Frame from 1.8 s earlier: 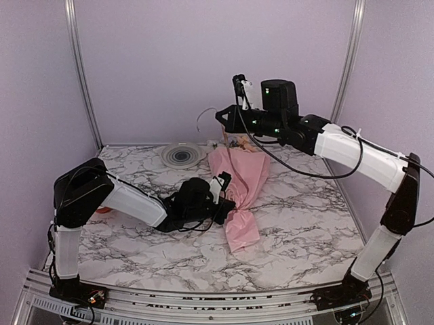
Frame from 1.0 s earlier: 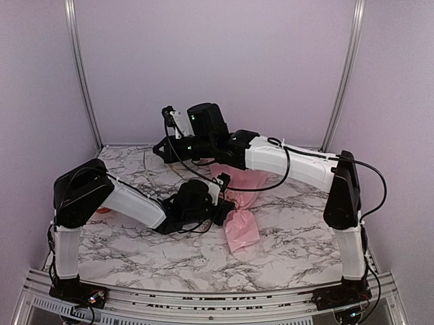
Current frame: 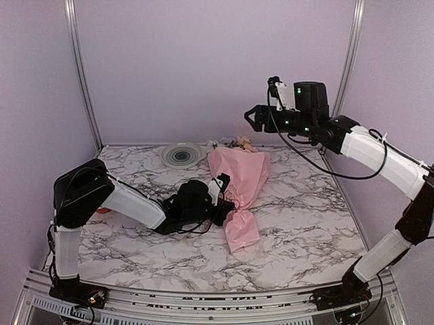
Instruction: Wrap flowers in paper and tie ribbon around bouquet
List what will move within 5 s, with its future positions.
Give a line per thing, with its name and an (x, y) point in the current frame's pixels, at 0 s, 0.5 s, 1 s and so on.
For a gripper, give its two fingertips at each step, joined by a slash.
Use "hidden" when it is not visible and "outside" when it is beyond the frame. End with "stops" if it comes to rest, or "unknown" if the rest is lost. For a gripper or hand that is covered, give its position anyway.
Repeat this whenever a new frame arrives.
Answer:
thin tan ribbon: (210, 219) (210, 219) (210, 219) (207, 217) (205, 217) (205, 217) (205, 217) (213, 215) (225, 213) (236, 214) (242, 218)
robot's left gripper: (233, 206)/(233, 206) (233, 206)/(233, 206) (233, 206)/(233, 206) (222, 197)/(239, 208) (161, 170)/(187, 175) (133, 183)/(153, 182) (136, 213)/(148, 212) (150, 212)/(151, 212) (225, 193)/(225, 193) (281, 182)/(281, 182) (277, 194)/(282, 202)
robot's right gripper: (243, 118)/(263, 118) (230, 193)/(239, 193) (221, 194)/(224, 194) (223, 192)/(223, 192) (224, 192)/(224, 192) (224, 193)/(224, 193) (224, 193)/(224, 193) (224, 194)/(224, 194) (228, 191)/(228, 191) stops

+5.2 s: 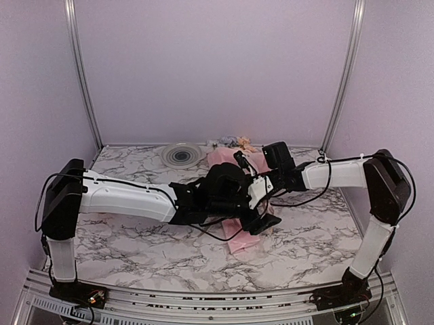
thin tan ribbon: (244, 220) (241, 232) (240, 232) (240, 232) (240, 232) (240, 232) (240, 231) (239, 228) stops
robot's left gripper: (269, 200)/(280, 222) (242, 192)/(254, 213) (203, 191)/(217, 199) (195, 190)/(209, 194) (203, 196)/(217, 205) (215, 206)/(223, 212) (218, 215)/(219, 215) stops
robot's right gripper: (229, 191)/(229, 191) (228, 192)/(228, 192) (218, 198)/(218, 198) (211, 197)/(219, 195) (234, 206)/(240, 203) (238, 224)/(241, 222) (238, 222)/(238, 222) (237, 207)/(237, 207) (234, 209)/(234, 209) (233, 209)/(238, 208) (238, 194)/(242, 193)

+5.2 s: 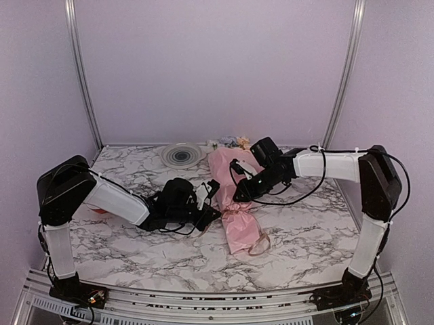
robot's left gripper: (220, 216)/(220, 216) (220, 216)/(220, 216) (219, 215)/(220, 215) (218, 216)/(218, 216) (217, 217)/(217, 217) (217, 217)/(217, 217) (216, 216)/(216, 216) (215, 215)/(218, 218) (213, 204)/(222, 217) (229, 198)/(234, 211) (233, 203)/(237, 216)
robot's right gripper: (234, 200)/(238, 199) (234, 207)/(237, 206) (237, 206)/(237, 206) (239, 201)/(240, 200) (232, 206)/(237, 201) (232, 209)/(236, 203) (235, 206)/(235, 206) (236, 208)/(236, 208) (235, 210)/(235, 210) (235, 206)/(235, 206) (236, 207)/(236, 207)

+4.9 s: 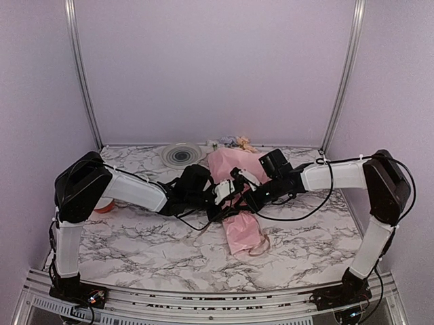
robot's left gripper: (233, 200)/(238, 214) (232, 208)/(234, 212) (232, 203)/(233, 206) (234, 203)/(237, 213) (237, 205)/(239, 215) (236, 207)/(238, 217) (237, 204)/(239, 209) (236, 207)/(238, 214) (236, 204)/(239, 215) (237, 206)/(239, 211) (236, 209)/(238, 213)
robot's right gripper: (236, 207)/(236, 207) (237, 207)/(237, 207) (237, 207)/(237, 207) (238, 206)/(238, 206) (239, 205)/(239, 205) (239, 205)/(239, 205) (241, 204)/(241, 204) (241, 204)/(241, 204) (240, 204)/(240, 204) (239, 204)/(243, 202) (254, 205)/(260, 203)

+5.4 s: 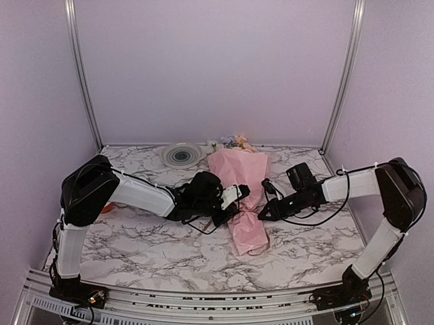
robot's left gripper: (237, 209)/(238, 213) (237, 210)/(239, 214) (234, 205)/(238, 213) (229, 204)/(235, 215) (230, 191)/(234, 198) (222, 205)/(228, 213) (227, 209)/(232, 217) (231, 213)/(231, 213) (232, 210)/(232, 211) (227, 209)/(227, 209) (230, 210)/(235, 220)
robot's right gripper: (259, 217)/(262, 217) (260, 218)/(260, 218) (260, 208)/(260, 208) (247, 211)/(247, 211) (249, 214)/(249, 214) (253, 212)/(253, 212) (253, 214)/(253, 214) (253, 214)/(253, 214) (256, 212)/(256, 212) stops

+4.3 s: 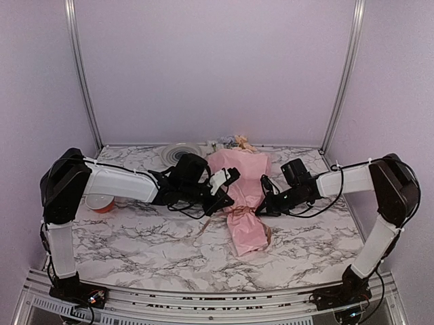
robot's left gripper: (233, 204)/(233, 204) (225, 210)/(230, 219) (233, 209)/(237, 217) (236, 215)/(236, 215) (232, 207)/(232, 208) (223, 220)/(223, 220) (222, 225)/(223, 225) (222, 225)/(223, 226) (216, 224)/(221, 231) (230, 194)/(235, 199) (230, 207)/(233, 212)
robot's right gripper: (256, 213)/(256, 213) (256, 213)/(256, 213) (256, 213)/(256, 213) (256, 213)/(256, 213) (256, 213)/(256, 213) (252, 214)/(252, 214) (238, 214)/(238, 214) (237, 217)/(237, 217) stops

